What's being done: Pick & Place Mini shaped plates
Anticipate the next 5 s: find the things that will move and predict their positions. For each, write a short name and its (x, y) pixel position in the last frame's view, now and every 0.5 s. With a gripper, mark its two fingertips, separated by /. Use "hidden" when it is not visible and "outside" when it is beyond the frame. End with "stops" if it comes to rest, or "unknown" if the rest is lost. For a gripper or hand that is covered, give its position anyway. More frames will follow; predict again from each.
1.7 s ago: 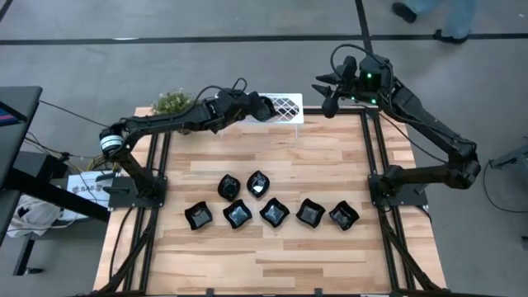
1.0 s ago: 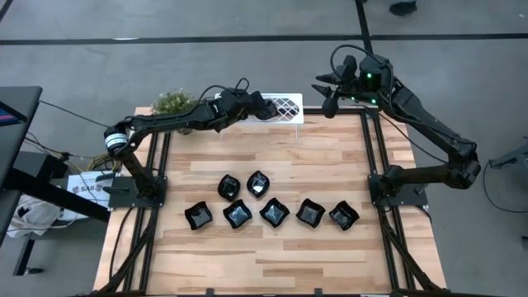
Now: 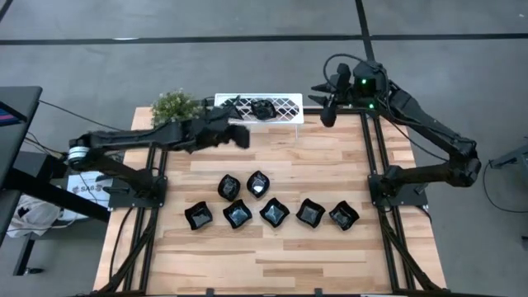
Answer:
left gripper: (240, 99)/(243, 118) (223, 138)/(223, 146) (212, 164)/(211, 166) (211, 167)/(210, 169) stops
right gripper: (310, 88)/(308, 97) (291, 121)/(290, 130) (278, 150)/(276, 158) (272, 168)/(272, 175) (266, 178)/(271, 183) (263, 179)/(271, 184) (266, 180)/(270, 184) (265, 180)/(269, 184) stops

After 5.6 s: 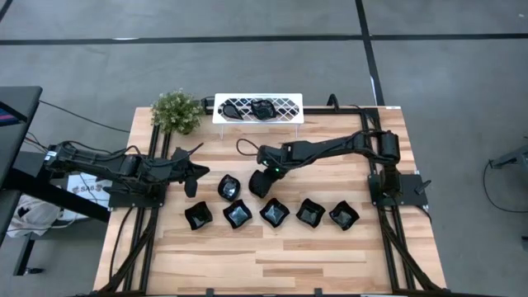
black leaf-shaped mini plate: (260, 183) (262, 153) (264, 130) (264, 120) (263, 110) stops
right gripper: (264, 177)/(266, 179) (267, 146)/(269, 149) (268, 123)/(270, 126) (267, 112)/(269, 114) (265, 101)/(268, 103) (264, 96)/(266, 97) (264, 97)/(266, 99) (264, 98)/(266, 100) (263, 98)/(267, 99) (263, 95)/(271, 96) (272, 93)/(281, 97)

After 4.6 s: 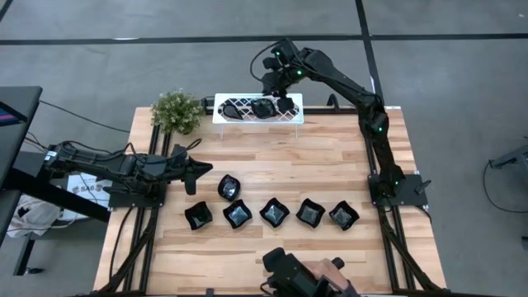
left gripper: (213, 165)/(213, 167) (214, 164)/(213, 167) (214, 164)/(213, 167) (214, 164)/(213, 167) (215, 163)/(215, 165) (224, 168)/(222, 171) (230, 177)/(226, 180) (229, 181)/(222, 187) stops
right gripper: (262, 94)/(272, 96) (274, 93)/(283, 98) (279, 99)/(288, 105) (274, 119)/(281, 124) (287, 158)/(290, 161) (310, 158)/(311, 161) (328, 157)/(329, 159) (339, 155)/(340, 158) stops

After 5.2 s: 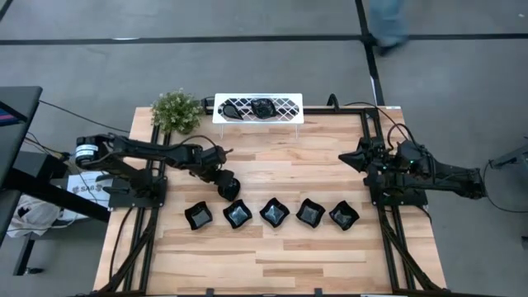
black leaf-shaped mini plate: (229, 188) (229, 188) (234, 165) (239, 141) (267, 102) (268, 95) (265, 102) (264, 105) stops
left gripper: (225, 183)/(222, 186) (225, 183)/(223, 186) (229, 161)/(226, 164) (232, 139)/(230, 142) (258, 101)/(256, 105) (261, 96)/(258, 99) (259, 103)/(257, 106) (259, 106)/(256, 108) (258, 107)/(256, 110) (259, 106)/(253, 111) (261, 104)/(251, 113)

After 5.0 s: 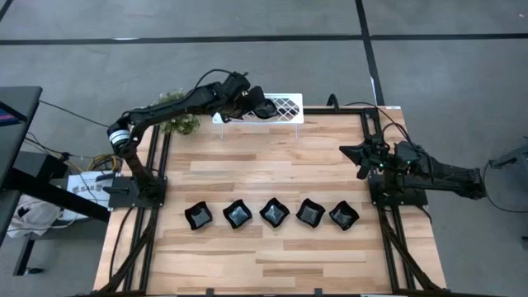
black square mini plate: (198, 215) (198, 215) (198, 215) (198, 215) (198, 215) (198, 215) (198, 215) (199, 216) (203, 214) (231, 181) (267, 140)
left gripper: (261, 104)/(251, 113) (255, 112)/(246, 121) (230, 151)/(220, 159) (203, 188)/(192, 192) (195, 200)/(184, 203) (196, 206)/(185, 208) (196, 211)/(186, 213) (195, 211)/(189, 213) (198, 209)/(195, 211) (224, 176)/(221, 179) (260, 135)/(257, 138)
right gripper: (339, 147)/(340, 149) (339, 147)/(340, 149) (339, 147)/(340, 149) (339, 147)/(340, 149) (339, 147)/(340, 149) (339, 147)/(340, 149) (339, 147)/(340, 149) (339, 147)/(340, 149) (340, 147)/(340, 150) (334, 147)/(334, 150) (324, 136)/(325, 139)

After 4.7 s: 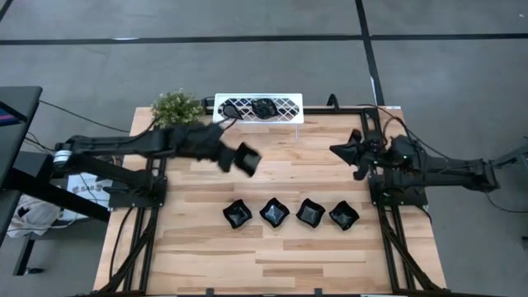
black square mini plate: (247, 159) (280, 127) (280, 122) (279, 117) (280, 115) (280, 114) (281, 113) (281, 114) (283, 111) (289, 103) (294, 101)
left gripper: (239, 155)/(237, 158) (273, 121)/(271, 125) (272, 118)/(270, 121) (272, 114)/(270, 118) (272, 113)/(271, 116) (273, 112)/(271, 115) (273, 109)/(271, 116) (265, 103)/(269, 114) (250, 95)/(259, 107) (240, 93)/(252, 104) (243, 98)/(254, 111)
right gripper: (329, 147)/(330, 149) (321, 130)/(321, 132) (308, 122)/(307, 127) (295, 114)/(293, 122) (290, 110)/(287, 118) (289, 111)/(288, 116) (289, 111)/(288, 114) (290, 111)/(289, 114) (292, 106)/(291, 110) (298, 98)/(298, 101) (303, 96)/(303, 99)

